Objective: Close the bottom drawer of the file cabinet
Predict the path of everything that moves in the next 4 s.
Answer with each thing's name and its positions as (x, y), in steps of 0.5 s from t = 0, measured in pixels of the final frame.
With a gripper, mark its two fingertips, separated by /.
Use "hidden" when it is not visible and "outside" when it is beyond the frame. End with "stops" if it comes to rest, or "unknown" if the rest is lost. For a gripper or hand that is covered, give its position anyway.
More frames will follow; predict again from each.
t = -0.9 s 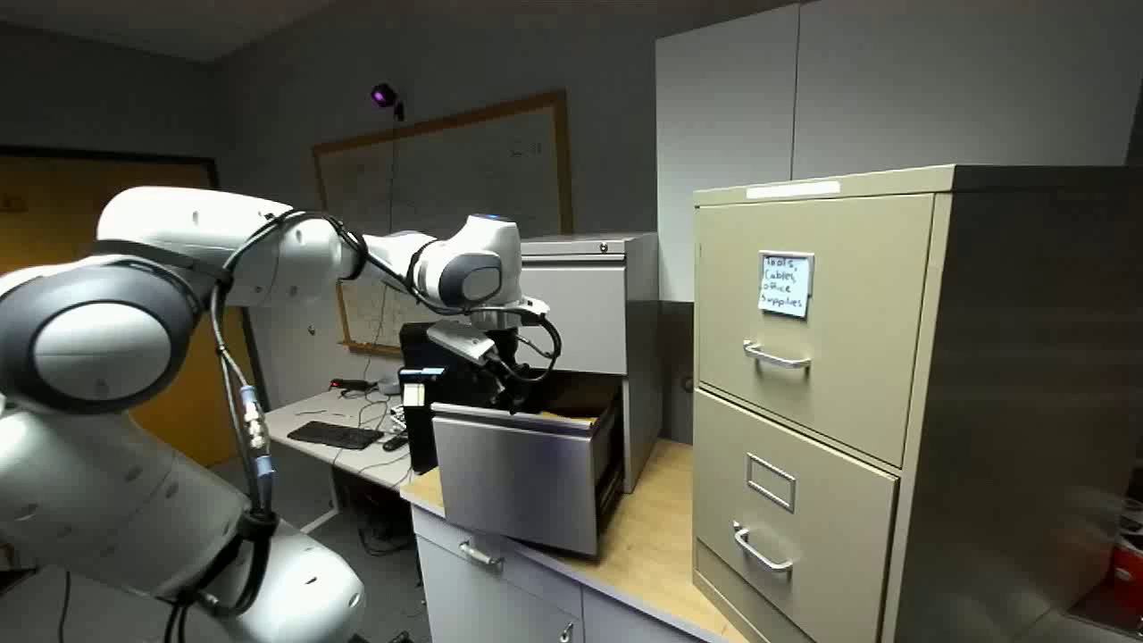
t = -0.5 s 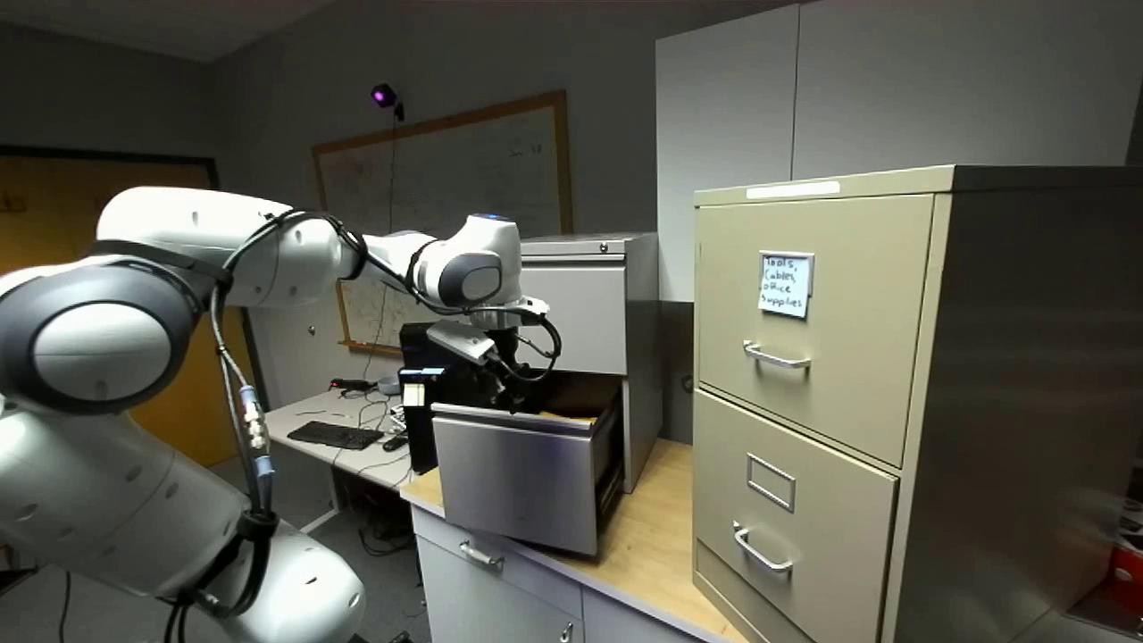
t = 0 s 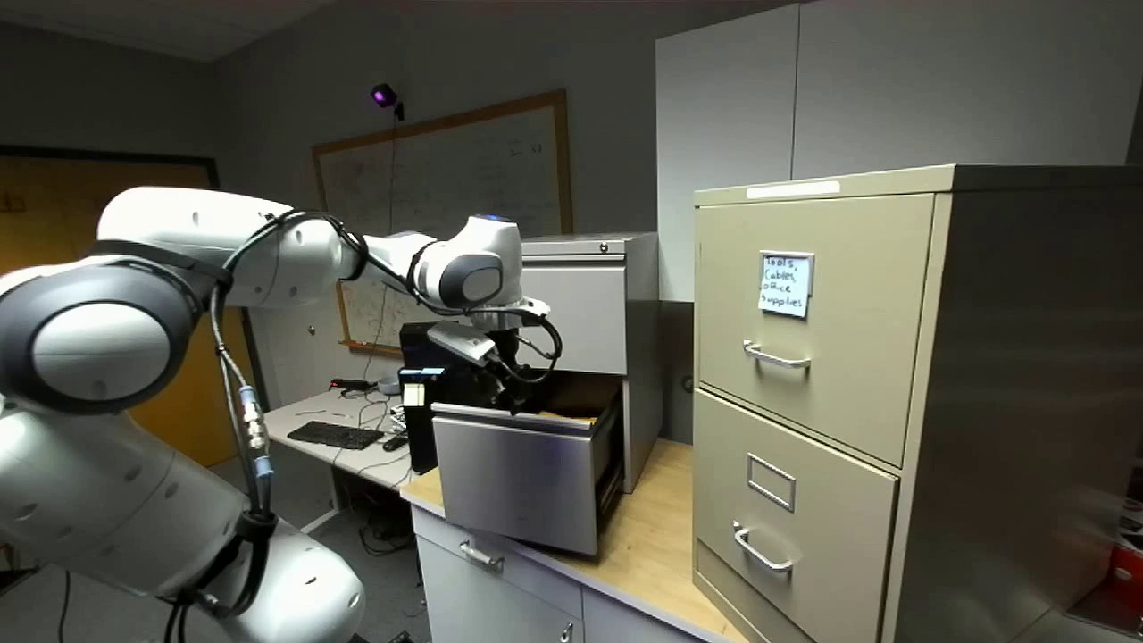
gray file cabinet drawer: (532, 464) (532, 464) (532, 464) (532, 464) (539, 456) (550, 444) (559, 433) (566, 425) (570, 420)
robot gripper: (511, 414)/(518, 413) (517, 429)/(525, 428) (536, 453)/(545, 451) (541, 455)/(550, 453) (552, 452)/(561, 451) (566, 445)/(575, 443) (580, 431)/(589, 429) (593, 418)/(602, 416) (602, 409)/(611, 407)

